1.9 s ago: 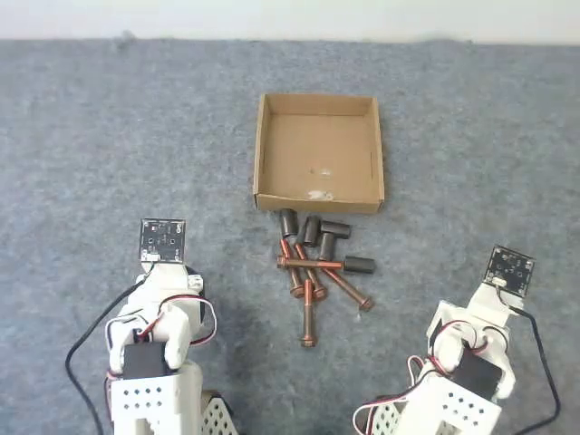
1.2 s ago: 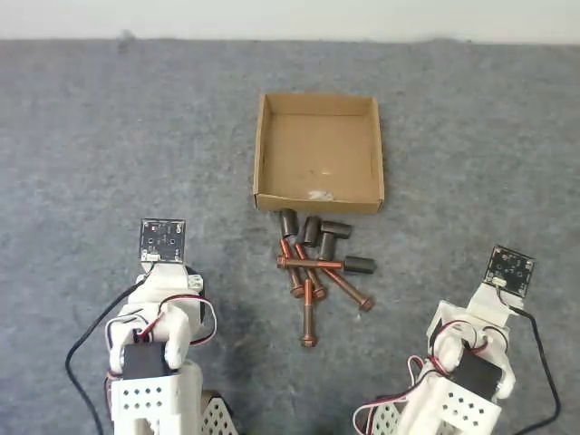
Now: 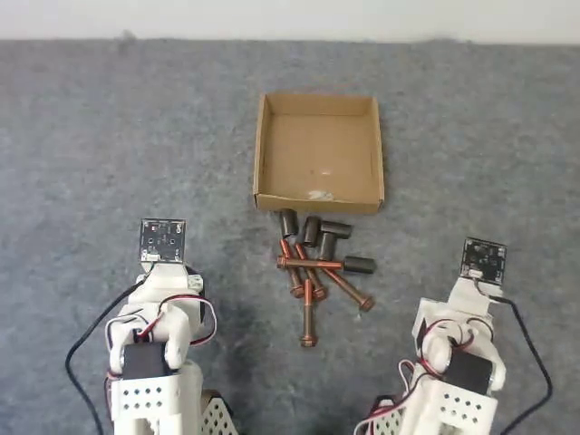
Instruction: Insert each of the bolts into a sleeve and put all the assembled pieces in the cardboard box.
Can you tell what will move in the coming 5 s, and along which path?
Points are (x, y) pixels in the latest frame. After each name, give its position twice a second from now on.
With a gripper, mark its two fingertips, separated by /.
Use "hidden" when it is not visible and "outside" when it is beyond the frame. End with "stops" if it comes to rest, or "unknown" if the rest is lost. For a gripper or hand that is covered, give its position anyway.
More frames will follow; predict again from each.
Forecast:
left gripper: (177, 274)/(184, 274) (165, 265)/(173, 265) (154, 261)/(161, 260) (153, 258)/(161, 257) (164, 252)/(172, 251) (167, 250)/(176, 249) (164, 252)/(172, 250) (164, 255)/(172, 254) (165, 258)/(173, 258) (167, 262)/(175, 262) (166, 263)/(179, 262)
right gripper: (451, 306)/(459, 308) (445, 305)/(452, 306) (453, 306)/(460, 308) (452, 308)/(464, 308) (419, 303)/(437, 296) (398, 299)/(421, 287) (396, 298)/(423, 283) (385, 292)/(408, 275) (372, 285)/(388, 266) (358, 278)/(368, 257) (363, 273)/(372, 254)

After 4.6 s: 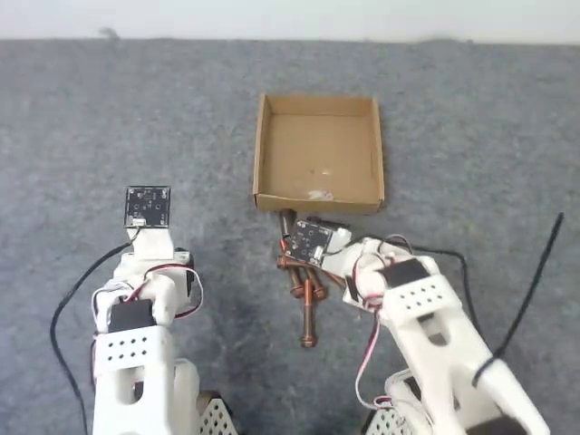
copper bolt: (292, 268) (292, 268) (292, 268) (292, 268) (292, 268) (292, 268) (292, 268) hidden hidden hidden (275, 251)
black sleeve: (288, 223) (288, 223) (288, 223) (288, 223) (288, 223) hidden hidden (287, 218) (285, 211) stops
left gripper: (167, 263)/(175, 263) (166, 263)/(180, 262) (166, 263)/(185, 262) (176, 258)/(204, 258) (229, 257)/(256, 266) (267, 255)/(289, 273) (279, 254)/(295, 277) (284, 249)/(296, 277) (280, 244)/(294, 270) (267, 245)/(285, 267) (257, 247)/(275, 267)
right gripper: (355, 276)/(364, 255) (364, 272)/(374, 254) (373, 267)/(384, 254) (411, 257)/(426, 252) (420, 253)/(436, 250) stops

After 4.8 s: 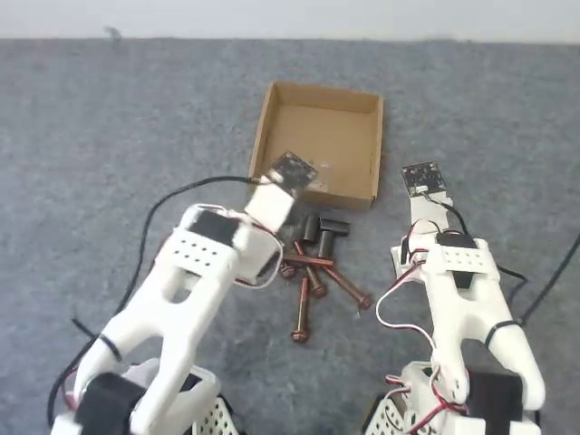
copper bolt: (302, 259) (301, 260) (300, 260) hidden hidden (183, 230) (186, 243) (193, 251) (201, 251) (208, 250) hidden
left gripper: (252, 247)/(272, 266) (265, 247)/(280, 268) (277, 248)/(287, 269) (274, 252)/(280, 261) (221, 246)/(230, 249) (187, 242)/(198, 241) (180, 243)/(191, 241) (185, 245)/(196, 245) (193, 246)/(204, 249) (207, 245)/(218, 250) (240, 239)/(250, 244)

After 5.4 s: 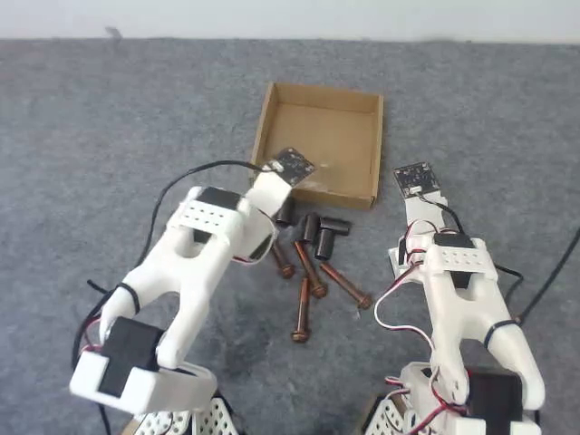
copper bolt: hidden hidden hidden (233, 246) (229, 243) (229, 243) (227, 242) (223, 242) (202, 237) (190, 234) (189, 234)
left gripper: (245, 237)/(254, 243) (242, 233)/(251, 241) (240, 230)/(248, 238) (230, 227)/(241, 228) (224, 226)/(235, 226) (223, 225)/(235, 225) (221, 223)/(232, 223) (218, 221)/(229, 221) (195, 218)/(206, 217) (183, 217)/(194, 216) (183, 217)/(194, 216)
right gripper: (415, 253)/(431, 249) (415, 253)/(431, 249) (415, 253)/(431, 249) (415, 253)/(431, 249) (415, 253)/(431, 249) (415, 253)/(431, 249) (415, 253)/(432, 249) (416, 252)/(432, 249) (417, 248)/(433, 247) (420, 211)/(436, 212) (395, 151)/(411, 151)

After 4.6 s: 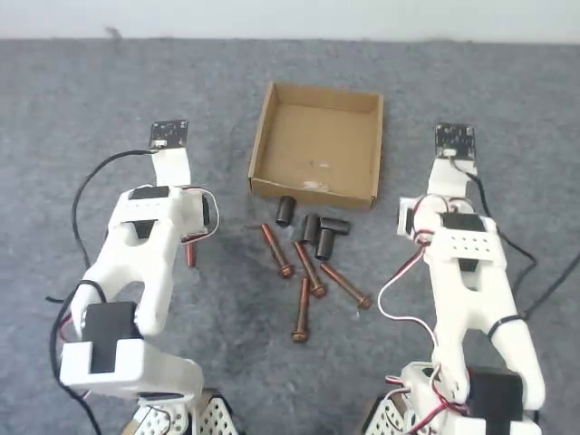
black sleeve: hidden (391, 123) (372, 120) (369, 114) (362, 146) (328, 205) (322, 215) (322, 218) stops
copper bolt: (189, 234) (189, 234) (189, 234) (189, 232) (189, 232) (189, 232) (189, 232) (207, 228) hidden hidden hidden
left gripper: (183, 217)/(194, 216) (183, 217)/(194, 216) (183, 217)/(194, 216) (183, 215)/(194, 214) (183, 215)/(194, 214) (183, 215)/(194, 214) (183, 215)/(194, 214) (203, 208)/(214, 209) (219, 195)/(230, 197) (240, 187)/(252, 189) (263, 181)/(276, 182)
right gripper: (420, 202)/(437, 204) (388, 139)/(405, 138) (363, 123)/(381, 120) (360, 115)/(378, 113) (353, 146)/(370, 144) (319, 206)/(337, 201) (313, 217)/(332, 212) (313, 220)/(331, 215) stops

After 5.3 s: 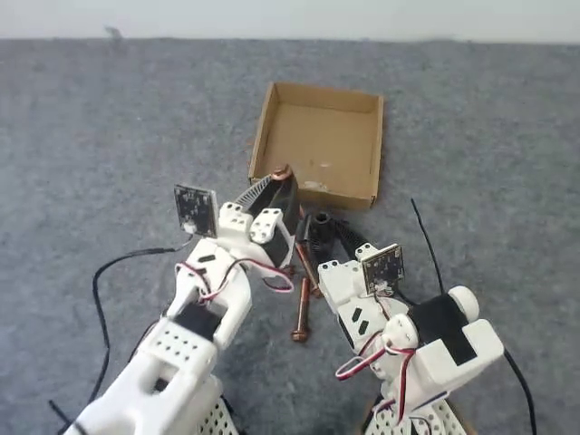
black sleeve: (322, 224) (311, 233) (300, 241) (292, 248) (290, 249) (290, 249) (290, 249) (292, 248) (295, 245) (296, 244) (301, 240)
copper bolt: (291, 192) (285, 202) (279, 211) (275, 219) (277, 220) (282, 226) (287, 239) (290, 244) (295, 247) (296, 246) (301, 242)
left gripper: (276, 178)/(290, 179) (270, 186)/(284, 187) (264, 194)/(278, 196) (260, 201)/(275, 203) (265, 203)/(280, 204) (270, 210)/(286, 210) (276, 227)/(290, 231) (275, 230)/(295, 242) (261, 223)/(304, 245) (226, 209)/(275, 213) (188, 215)/(195, 216)
right gripper: (313, 226)/(331, 220) (302, 235)/(320, 228) (292, 245)/(309, 236) (283, 253)/(300, 243) (282, 254)/(299, 244) (282, 254)/(298, 244) (282, 254)/(299, 244) (284, 252)/(301, 242) (286, 248)/(304, 238) (288, 247)/(305, 238) (294, 243)/(311, 234)

